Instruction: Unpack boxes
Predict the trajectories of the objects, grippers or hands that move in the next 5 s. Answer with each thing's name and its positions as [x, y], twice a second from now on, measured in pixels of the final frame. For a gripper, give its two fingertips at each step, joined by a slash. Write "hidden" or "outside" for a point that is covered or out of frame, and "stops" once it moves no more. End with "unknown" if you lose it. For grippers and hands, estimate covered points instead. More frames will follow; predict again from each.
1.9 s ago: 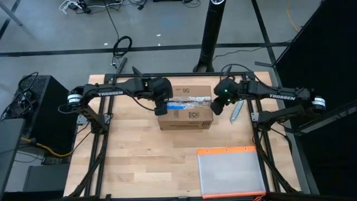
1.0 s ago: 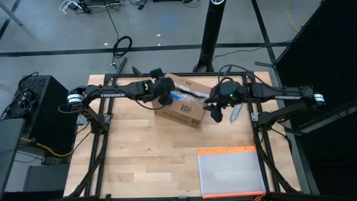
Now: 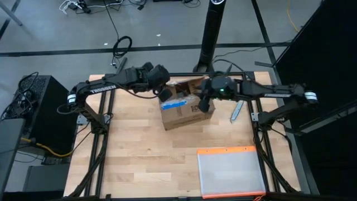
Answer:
brown cardboard box: [186, 103] [185, 104] [184, 106] [181, 108] [176, 110] [168, 110] [170, 111] [170, 111] [168, 113] stops
robot's left gripper: [164, 80]/[164, 80] [164, 85]/[164, 85] [160, 78]/[160, 78] [159, 81]/[159, 81] [156, 80]/[156, 80] [152, 84]/[152, 84] [157, 85]/[157, 85] [159, 85]/[159, 85] [174, 104]/[174, 104] [171, 130]/[171, 130] [172, 134]/[172, 134]
robot's right gripper: [193, 93]/[194, 90] [189, 95]/[189, 95] [193, 109]/[193, 109] [210, 93]/[210, 93] [201, 111]/[201, 111] [193, 126]/[193, 126] [197, 108]/[197, 108] [185, 117]/[185, 117] [184, 129]/[184, 129] [187, 130]/[187, 130] [189, 104]/[189, 104]

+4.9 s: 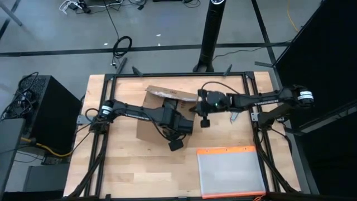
brown cardboard box: [167, 117] [169, 108] [168, 109] [167, 108] [167, 109] [167, 109] [166, 113] [160, 116] [157, 111] [162, 112] [175, 113]
robot's left gripper: [172, 134]/[172, 134] [172, 134]/[172, 134] [173, 132]/[173, 132] [173, 128]/[173, 128] [173, 109]/[173, 109] [167, 110]/[167, 110] [165, 103]/[165, 103] [158, 94]/[158, 94] [135, 113]/[135, 113] [135, 113]/[135, 113] [151, 113]/[151, 113]
robot's right gripper: [189, 110]/[189, 110] [195, 83]/[195, 83] [192, 92]/[192, 92] [191, 85]/[191, 85] [189, 92]/[189, 92] [188, 96]/[188, 96] [186, 102]/[186, 102] [175, 109]/[175, 109] [177, 87]/[177, 87] [185, 86]/[185, 86] [190, 88]/[190, 88]

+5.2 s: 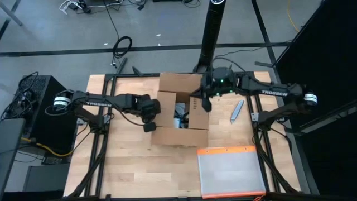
brown cardboard box: [181, 111] [186, 111] [188, 111] [190, 111] [193, 111] [195, 111] [186, 112] [168, 114] [168, 116] [166, 116] [168, 115]
robot's left gripper: [152, 115]/[152, 115] [156, 120]/[156, 120] [163, 118]/[163, 118] [161, 104]/[161, 104] [157, 117]/[158, 117] [162, 124]/[162, 124] [163, 117]/[163, 117] [171, 114]/[171, 114] [186, 115]/[186, 115] [197, 101]/[197, 101] [204, 103]/[204, 103]
robot's right gripper: [187, 95]/[187, 95] [178, 110]/[178, 110] [169, 110]/[169, 110] [154, 109]/[154, 109] [161, 107]/[161, 107] [204, 98]/[204, 98] [219, 104]/[219, 104] [201, 108]/[201, 108] [203, 110]/[203, 110] [199, 115]/[199, 115] [206, 100]/[206, 100]

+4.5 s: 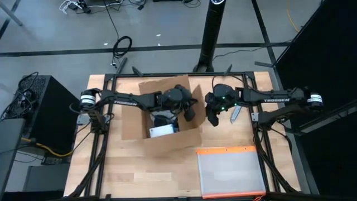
brown cardboard box: [166, 116] [168, 115] [171, 114] [174, 113] [167, 115] stops
translucent pouch with orange trim: [231, 172] [231, 172] [231, 172] [231, 172] [231, 172] [231, 172] [231, 172] [231, 172] [231, 172] [228, 169] [220, 163]
robot's left gripper: [197, 101]/[197, 101] [204, 103]/[204, 103] [211, 106]/[211, 106] [200, 101]/[200, 101] [187, 103]/[187, 104] [179, 130]/[179, 130] [177, 144]/[177, 144] [178, 145]/[178, 145] [182, 145]/[182, 145] [186, 146]/[186, 147] [192, 149]/[192, 149]
robot's right gripper: [199, 115]/[199, 115] [206, 100]/[206, 100] [207, 98]/[207, 98] [211, 108]/[211, 108] [205, 115]/[205, 115] [212, 135]/[212, 134] [228, 181]/[227, 175] [245, 200]/[244, 193] [255, 196]/[255, 189] [252, 186]/[252, 186] [246, 179]/[246, 179]

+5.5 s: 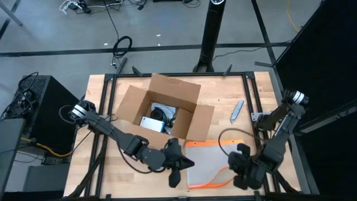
brown cardboard box: [166, 115] [166, 115] [166, 112] [165, 108] stops
translucent pouch with orange trim: [215, 164] [212, 164] [211, 162] [211, 161] [210, 159] [210, 155] [212, 154] [216, 153] [216, 149] [216, 148] [219, 150]
robot's left gripper: [195, 159]/[196, 160] [205, 163]/[206, 169] [208, 158]/[210, 165] [209, 155]/[211, 158] [213, 158]/[213, 158] [214, 158]/[214, 158] [212, 160]/[212, 160] [206, 168]/[206, 169] [204, 171]/[204, 173] [206, 154]/[207, 156] [207, 153]/[208, 155]
robot's right gripper: [230, 170]/[230, 170] [221, 156]/[221, 156] [217, 156]/[217, 156] [217, 160]/[217, 160] [217, 159]/[217, 157] [218, 164]/[218, 156] [224, 160]/[225, 156] [237, 171]/[238, 171] [227, 162]/[227, 162] [220, 162]/[220, 162] [216, 161]/[218, 157]

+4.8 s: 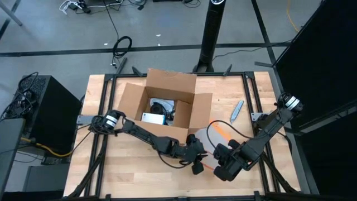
translucent pouch with orange trim: [218, 150] [220, 150] [220, 150] [220, 150] [218, 153] [216, 155] [212, 158] [211, 159] stops
robot's left gripper: [207, 153]/[208, 155] [207, 153]/[208, 155] [196, 166]/[196, 167] [195, 167]/[196, 169] [196, 167]/[197, 169] [195, 170]/[196, 171] [197, 179]/[197, 180] [199, 172]/[199, 173] [197, 172]/[198, 173] [196, 178]/[196, 179] [197, 172]/[197, 173]
robot's right gripper: [219, 162]/[220, 161] [211, 159]/[215, 152] [210, 170]/[211, 162] [208, 164]/[208, 163] [206, 168]/[206, 166] [203, 171]/[203, 169] [202, 169]/[202, 169] [200, 170]/[201, 170] [200, 171]/[200, 170] [200, 173]/[200, 173] [200, 173]/[200, 173]

